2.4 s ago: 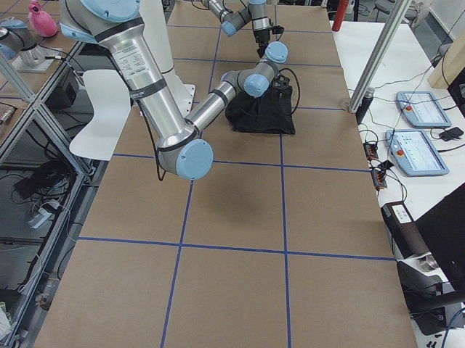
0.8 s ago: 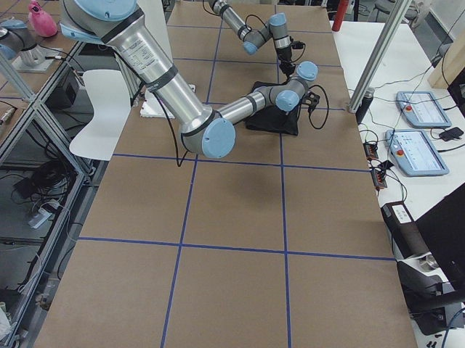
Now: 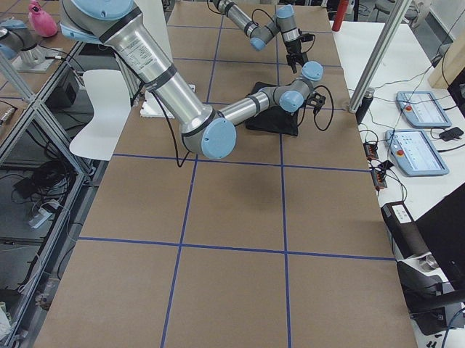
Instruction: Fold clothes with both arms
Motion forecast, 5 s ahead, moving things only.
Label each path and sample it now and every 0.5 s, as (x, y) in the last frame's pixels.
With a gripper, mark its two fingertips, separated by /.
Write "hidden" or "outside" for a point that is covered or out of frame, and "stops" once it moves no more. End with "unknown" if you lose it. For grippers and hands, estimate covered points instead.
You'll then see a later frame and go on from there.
robot's left gripper: (296, 74)/(304, 74) (298, 68)/(308, 68) (296, 61)/(304, 61) (291, 54)/(298, 55) stops
robot's right gripper: (293, 112)/(290, 118) (286, 90)/(281, 104) (270, 81)/(267, 94) (248, 79)/(249, 89) (250, 85)/(254, 91) (251, 89)/(257, 93) (250, 93)/(255, 96) (251, 96)/(255, 98) (256, 96)/(256, 96) (269, 91)/(270, 91) (284, 105)/(285, 105)

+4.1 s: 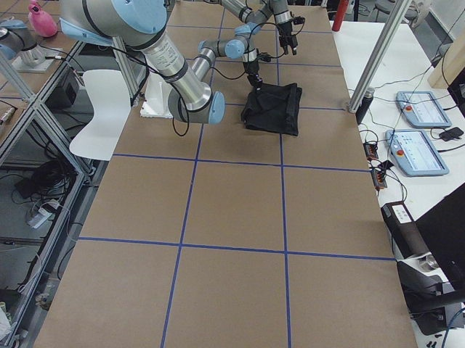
robot's left gripper: (287, 54)/(294, 55) (288, 54)/(295, 55) (288, 53)/(295, 53) (288, 53)/(295, 53) (290, 54)/(297, 53) (290, 65)/(294, 65) (299, 81)/(299, 81) (300, 85)/(300, 85) (296, 90)/(296, 90) (298, 92)/(298, 92) (307, 84)/(307, 84)
robot's right gripper: (258, 94)/(258, 94) (273, 92)/(273, 93) (286, 109)/(286, 109) (288, 120)/(288, 121) (290, 115)/(297, 121) (297, 105)/(305, 116) (301, 103)/(308, 114) stops

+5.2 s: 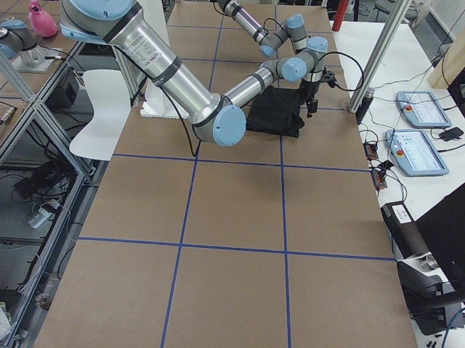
robot's left gripper: (311, 80)/(311, 80) (317, 61)/(317, 61) (311, 41)/(313, 42) (301, 19)/(300, 24) (297, 6)/(296, 13) outside/(293, 5) outside/(287, 5) outside/(279, 1) outside/(267, 1) outside outside
robot's right gripper: (302, 105)/(309, 117) (308, 108)/(316, 120) (314, 122)/(322, 136) (311, 150)/(321, 165) (304, 175)/(315, 193) (299, 196)/(309, 216) (283, 215)/(290, 237) (268, 217)/(273, 241) (261, 213)/(263, 237) (258, 209)/(258, 233) (253, 206)/(253, 231)

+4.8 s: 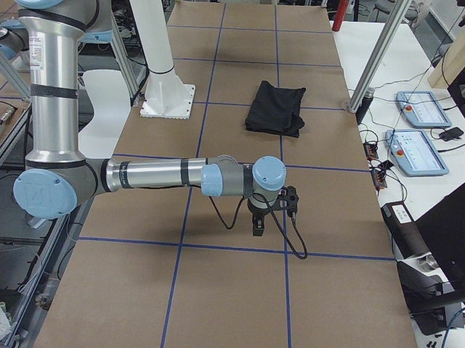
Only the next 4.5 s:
robot's right gripper: (255, 206)/(255, 230) (250, 208)/(250, 232) (249, 212)/(248, 237) stops

